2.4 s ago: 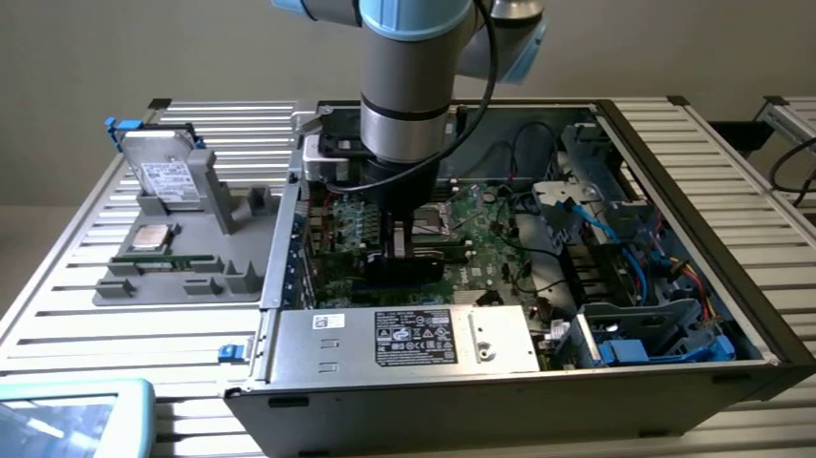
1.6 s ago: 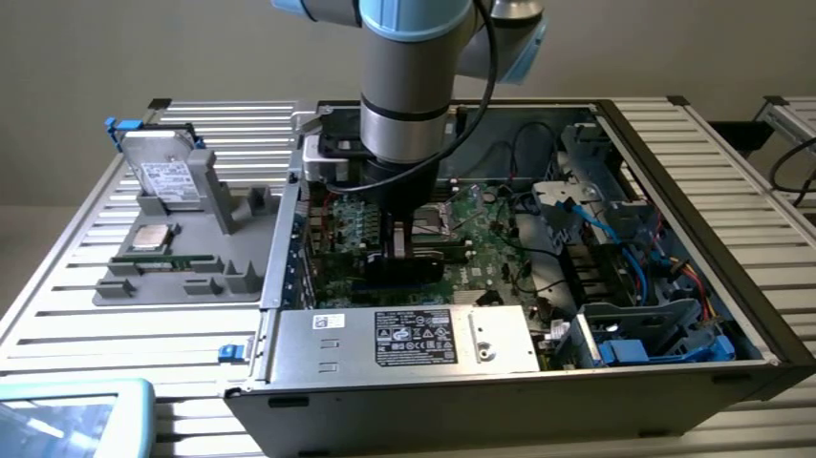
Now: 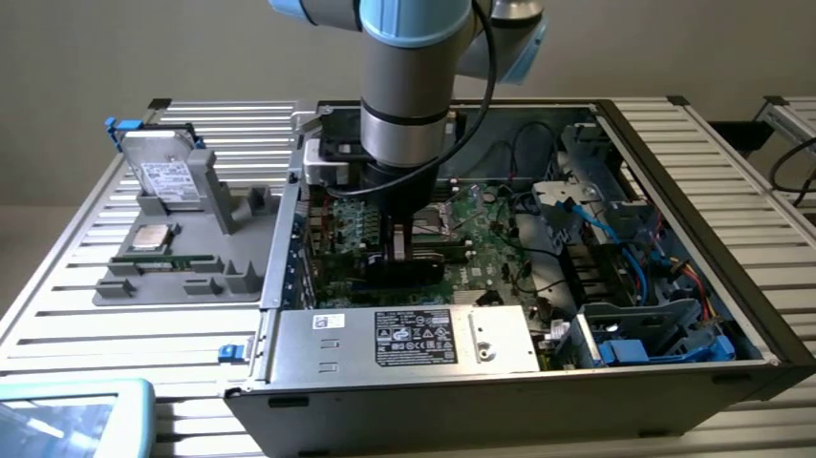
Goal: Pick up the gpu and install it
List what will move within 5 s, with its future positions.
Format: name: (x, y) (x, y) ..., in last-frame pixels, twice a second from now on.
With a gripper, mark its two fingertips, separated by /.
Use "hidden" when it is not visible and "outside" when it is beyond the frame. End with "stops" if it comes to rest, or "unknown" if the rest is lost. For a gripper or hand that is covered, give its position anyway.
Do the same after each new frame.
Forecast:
gripper: (388, 263)/(389, 274) (388, 263)/(389, 274) (388, 263)/(389, 274) (388, 257)/(390, 277) (387, 248)/(390, 275) (384, 236)/(387, 264) (379, 227)/(382, 255) (377, 221)/(380, 249) stops

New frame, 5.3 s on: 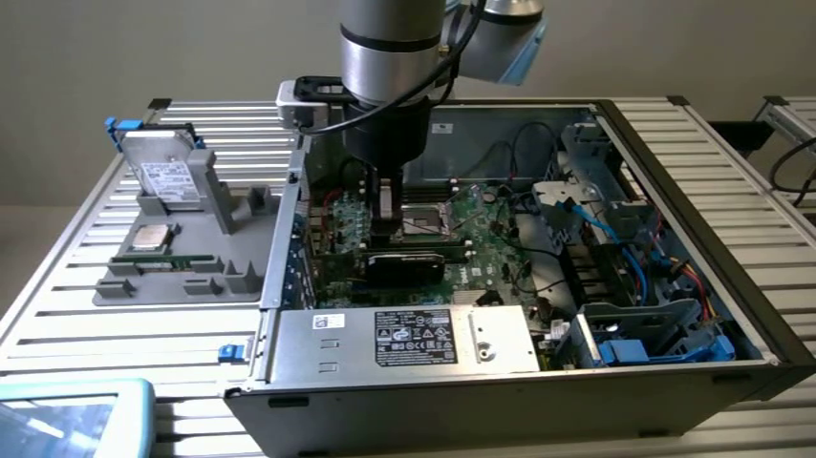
gripper: (378, 230)/(379, 242) (378, 236)/(378, 236) (373, 237)/(373, 238) (370, 239)/(370, 239) (371, 241)/(371, 241) (371, 245)/(371, 246) (369, 247)/(369, 247) (368, 248)/(368, 248) (367, 250)/(367, 250) (367, 248)/(367, 248) (370, 241)/(370, 241)

